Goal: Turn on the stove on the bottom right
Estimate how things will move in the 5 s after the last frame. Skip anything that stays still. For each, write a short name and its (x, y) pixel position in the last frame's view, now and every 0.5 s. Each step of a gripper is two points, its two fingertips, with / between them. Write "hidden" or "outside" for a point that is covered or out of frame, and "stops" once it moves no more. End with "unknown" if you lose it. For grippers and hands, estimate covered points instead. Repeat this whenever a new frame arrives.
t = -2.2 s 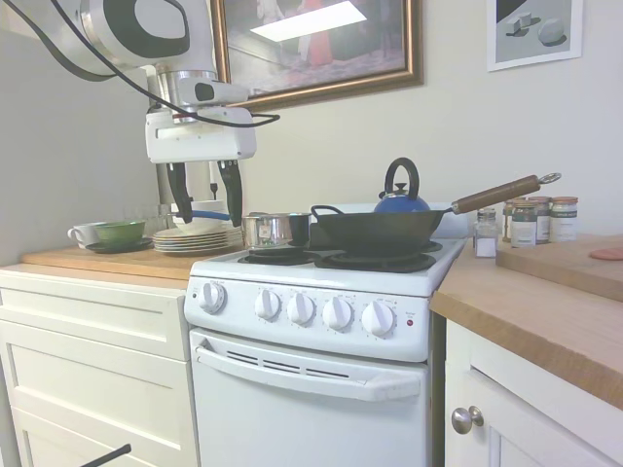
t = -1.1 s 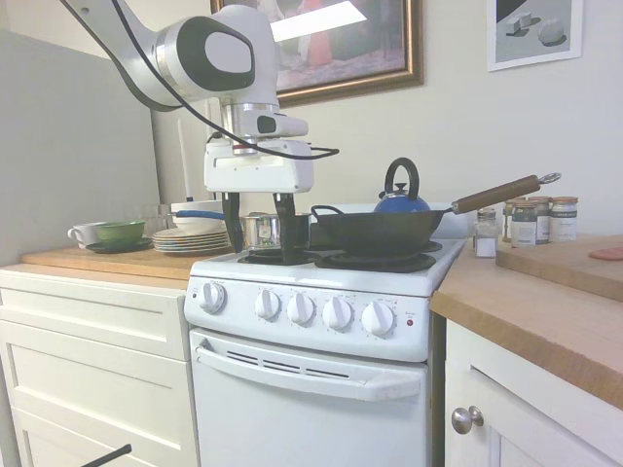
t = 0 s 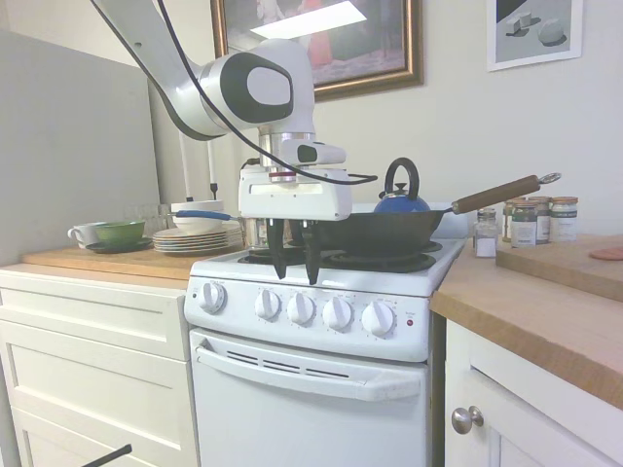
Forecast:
gripper: (307, 277)/(283, 273) (303, 276)/(294, 274) (315, 278)/(315, 278) (344, 285)/(344, 285) (361, 290)/(361, 290) (372, 298)/(372, 298) (378, 310)/(378, 310) (377, 309)/(377, 309) (375, 307)/(375, 307) (360, 304)/(360, 304) (360, 304)/(360, 304)

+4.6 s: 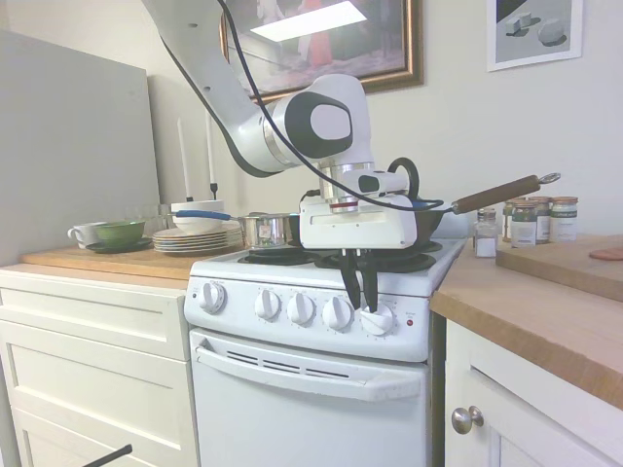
gripper: (361, 304)/(361, 304) (359, 303)/(359, 303) (356, 301)/(356, 301) (356, 304)/(356, 304) (355, 315)/(355, 315) (356, 325)/(356, 325) (360, 337)/(360, 337) (360, 336)/(360, 336) (355, 318)/(355, 318) (334, 292)/(334, 292) (327, 292)/(320, 291)

